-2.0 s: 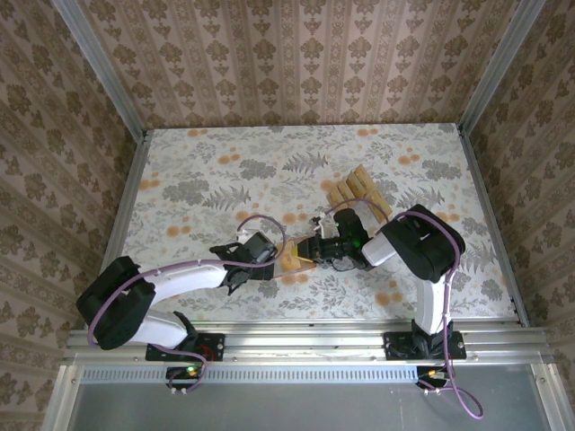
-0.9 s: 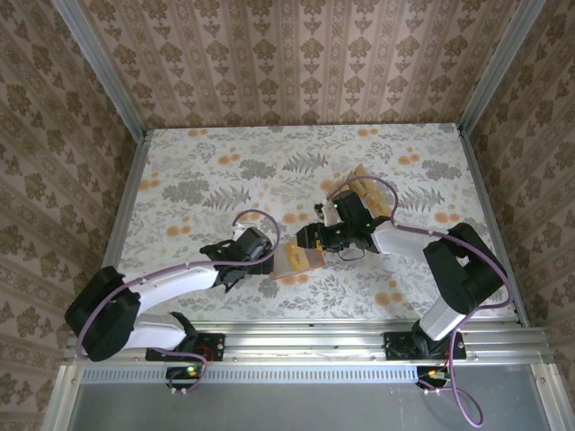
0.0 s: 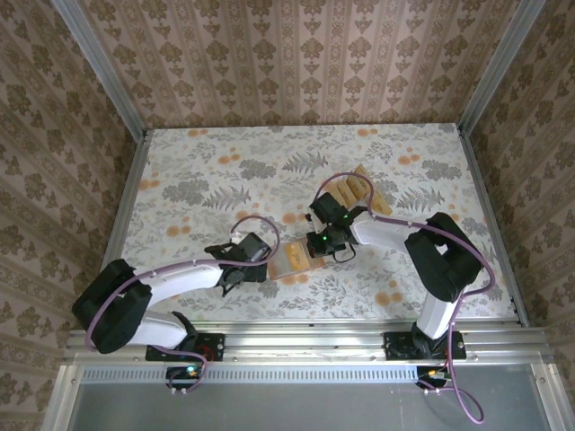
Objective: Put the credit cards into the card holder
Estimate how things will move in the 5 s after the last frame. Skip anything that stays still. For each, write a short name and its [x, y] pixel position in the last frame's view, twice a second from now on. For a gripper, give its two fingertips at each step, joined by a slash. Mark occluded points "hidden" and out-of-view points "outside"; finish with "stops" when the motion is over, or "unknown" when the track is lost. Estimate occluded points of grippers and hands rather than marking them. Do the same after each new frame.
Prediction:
gold credit card: [296, 256] [296, 256] [293, 257] [293, 257] [291, 258] [285, 261] [283, 261] stops
robot's right gripper: [312, 251]/[312, 251] [308, 252]/[309, 252] [305, 253]/[305, 253] [305, 251]/[305, 251] [302, 253]/[302, 253] [295, 254]/[295, 254] [294, 248]/[295, 248] [292, 249]/[293, 249] [295, 257]/[296, 256] [293, 258]/[294, 258] [290, 259]/[290, 259]

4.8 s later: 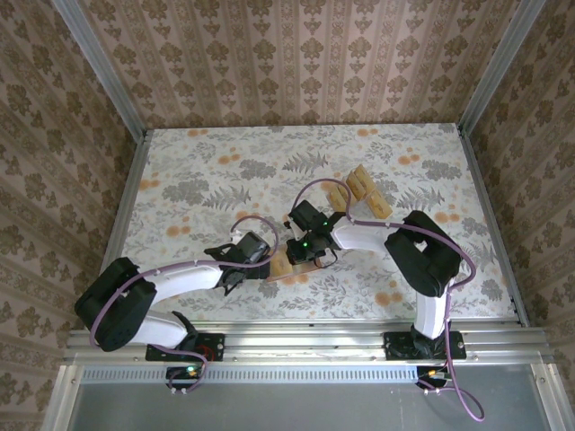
pink card holder: [291, 260] [291, 259] [291, 259] [291, 259] [291, 259] [290, 259] [289, 259] [289, 259] [294, 258] [299, 257] [312, 261]
gold credit card: [279, 262] [279, 262] [279, 262] [279, 262] [279, 262] [279, 262] [279, 262] [279, 262] [285, 261] [291, 259] [301, 259]
robot's left gripper: [230, 262]/[261, 264] [230, 262]/[261, 264] [223, 255]/[254, 253] [237, 247]/[267, 245] [251, 246]/[279, 244] [254, 244]/[283, 243] [258, 245]/[285, 244] [257, 248]/[285, 247] [268, 248]/[295, 249] [280, 240]/[304, 239] [294, 233]/[317, 231]
robot's right gripper: [291, 260]/[291, 259] [289, 259]/[290, 259] [290, 245]/[298, 244] [317, 261]/[329, 260] [319, 257]/[333, 257] [320, 258]/[334, 256] [319, 258]/[334, 257] [320, 259]/[335, 257] [320, 259]/[335, 257] [319, 259]/[335, 257] [328, 243]/[344, 244]

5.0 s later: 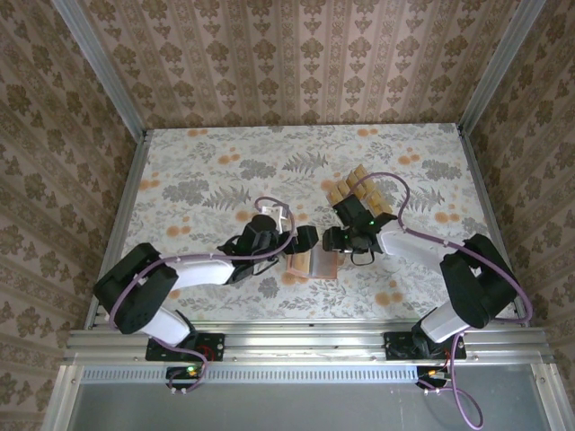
pink card holder: [312, 261] [316, 265] [315, 266] [302, 262] [292, 260] [290, 259] [294, 258] [301, 258] stops
gold credit card: [301, 259] [302, 261] [302, 262] [289, 262] [280, 261] [278, 260] [282, 259] [287, 259] hidden hidden hidden
robot's left gripper: [294, 233]/[316, 231] [299, 232]/[321, 230] [294, 233]/[317, 230] [273, 238]/[297, 235] [256, 251]/[281, 247] [262, 249]/[286, 245] [268, 245]/[291, 242] [290, 240]/[312, 240] [306, 248]/[328, 248] [312, 248]/[333, 249] [318, 252]/[338, 254]
robot's right gripper: [328, 244]/[344, 244] [336, 254]/[354, 256] [346, 264]/[361, 265] [346, 267]/[347, 267] [327, 258]/[327, 258] [325, 258]/[326, 258] [324, 258]/[325, 258] [323, 258]/[324, 258] [324, 258]/[324, 258] [324, 255]/[334, 256] [333, 269]/[334, 269]

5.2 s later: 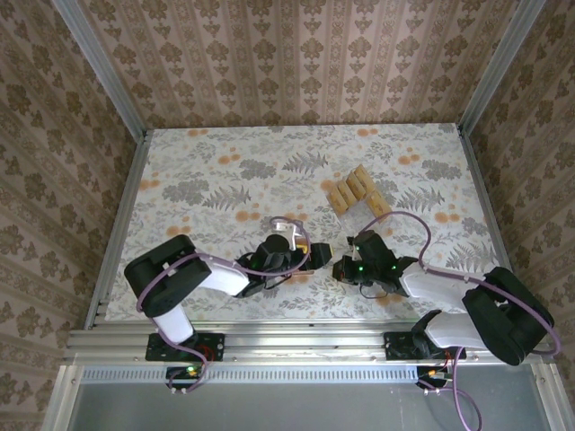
robot's left gripper: [308, 248]/[330, 248] [300, 234]/[324, 231] [265, 207]/[292, 203] [234, 222]/[264, 219] [246, 223]/[275, 226] [258, 226]/[286, 235] stops
robot's right gripper: [333, 272]/[334, 272] [331, 270]/[331, 270] [317, 253]/[317, 253] [294, 256]/[294, 256] [301, 262]/[302, 262] [301, 262]/[302, 262] [301, 261]/[302, 261] [311, 242]/[316, 242] [314, 242]/[323, 243] [313, 240]/[316, 240] [315, 240]/[315, 240]

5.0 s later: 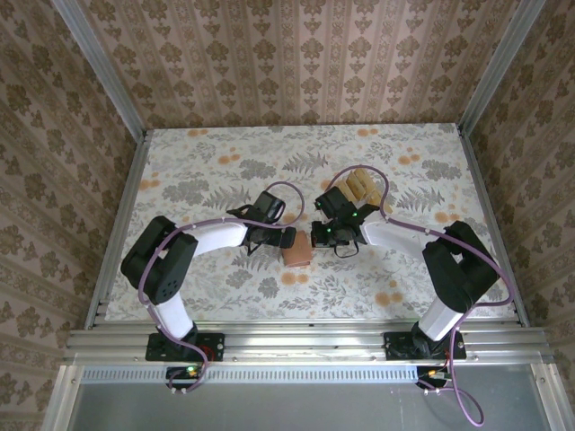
robot's left gripper: [259, 229]/[288, 237] [260, 229]/[288, 237] [260, 229]/[288, 237] [260, 230]/[288, 237] [259, 230]/[288, 237] [260, 230]/[288, 237] [260, 230]/[288, 237] [260, 229]/[288, 237] [256, 229]/[284, 236] [245, 213]/[275, 217] [209, 198]/[242, 199]
robot's right gripper: [315, 240]/[315, 240] [310, 241]/[311, 241] [302, 243]/[303, 243] [299, 243]/[299, 243] [297, 243]/[298, 243] [299, 244]/[299, 245] [300, 244]/[301, 244] [299, 243]/[300, 244] [292, 236]/[306, 241] [296, 233]/[320, 238] [342, 212]/[371, 217]

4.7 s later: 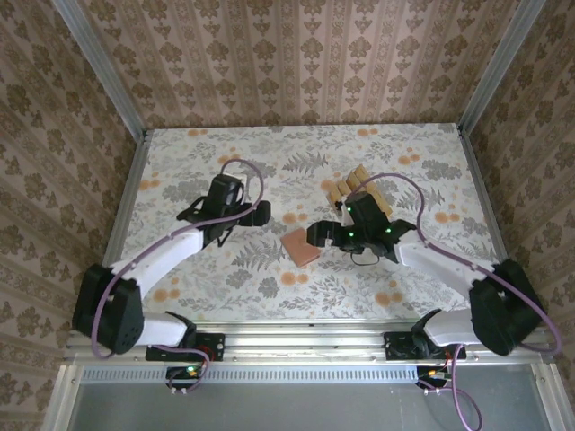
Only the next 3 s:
robot's left gripper: [234, 206]/[264, 208] [185, 197]/[219, 195] [148, 214]/[183, 205] [165, 213]/[197, 210] [170, 204]/[201, 203] stops
robot's right gripper: [309, 237]/[334, 242] [379, 193]/[412, 203] [435, 197]/[466, 216] [414, 199]/[446, 211] [392, 194]/[424, 198] [389, 199]/[420, 202] [390, 199]/[421, 202]

